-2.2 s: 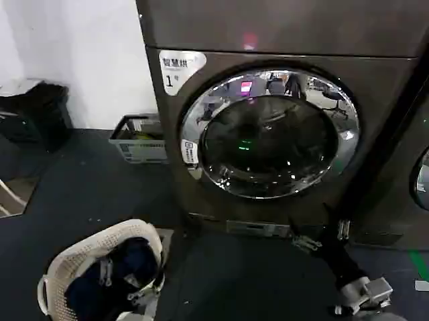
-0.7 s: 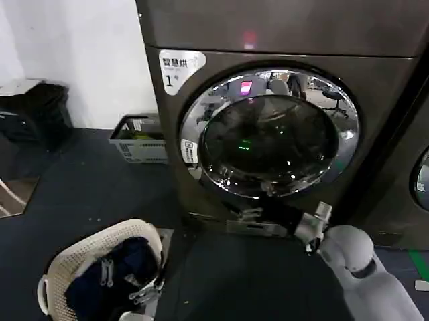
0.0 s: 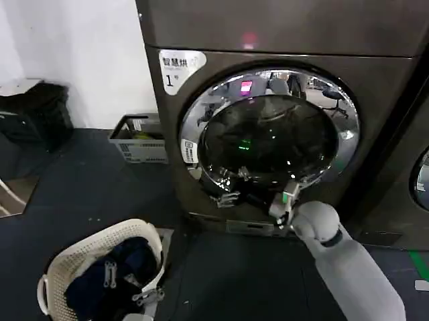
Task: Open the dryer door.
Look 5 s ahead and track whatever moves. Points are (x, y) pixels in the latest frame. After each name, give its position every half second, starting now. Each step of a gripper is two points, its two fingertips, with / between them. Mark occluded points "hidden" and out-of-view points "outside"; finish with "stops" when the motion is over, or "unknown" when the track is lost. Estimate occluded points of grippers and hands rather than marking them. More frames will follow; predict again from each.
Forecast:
round glass dryer door with chrome rim: (270, 134) (270, 134) (270, 134) (269, 137) (268, 144) (269, 153) (272, 164) (276, 170) (278, 174) (279, 175) (284, 179)
left gripper: (127, 249)/(166, 274) (127, 249)/(165, 274) (126, 248)/(165, 272) (125, 247)/(164, 268) (126, 238)/(162, 256) (112, 222)/(145, 235) (101, 195)/(131, 204) (125, 182)/(151, 194) (154, 172)/(176, 190) (181, 176)/(196, 200) (205, 187)/(214, 220)
right gripper: (200, 189)/(227, 169) (192, 181)/(216, 159) (181, 177)/(204, 154) (177, 182)/(200, 155) (185, 202)/(200, 165) (200, 226)/(205, 182) (216, 255)/(214, 204) (233, 269)/(229, 219) (251, 279)/(244, 231) (278, 255)/(279, 216) (316, 236)/(332, 199)

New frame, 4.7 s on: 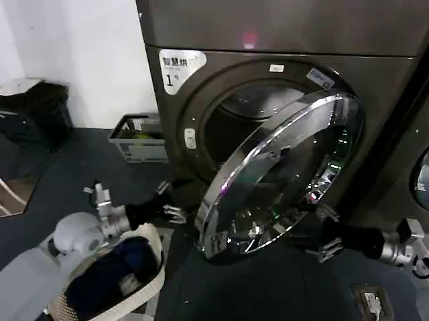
round glass dryer door with chrome rim: (280, 175) (288, 182) (302, 197) (333, 217) (354, 220) (376, 222) (396, 221) (408, 214) (412, 201) (412, 194) (411, 188)
left gripper: (192, 180)/(203, 206) (213, 192)/(221, 229) (235, 209)/(242, 246) (268, 226)/(278, 267) (303, 222)/(313, 264) (339, 219)/(348, 260) (366, 213)/(377, 254) (379, 204)/(395, 244) (387, 194)/(407, 231) (396, 195)/(416, 233) (406, 198)/(425, 239)
right gripper: (287, 240)/(295, 206) (336, 233)/(357, 195) outside outside outside outside outside outside outside outside outside

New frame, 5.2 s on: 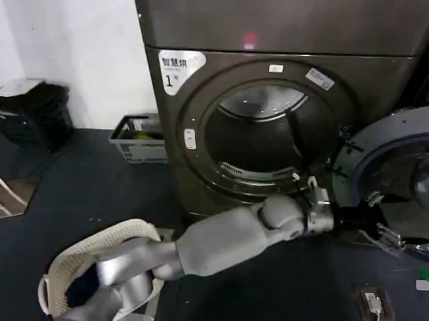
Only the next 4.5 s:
left gripper: (410, 199)/(428, 241) (395, 188)/(407, 230) (333, 185)/(353, 223) (263, 197)/(279, 227) (201, 207)/(210, 242) (141, 228)/(145, 263) (104, 242)/(101, 280) (86, 251)/(79, 288) (80, 252)/(73, 289) (76, 252)/(69, 290)

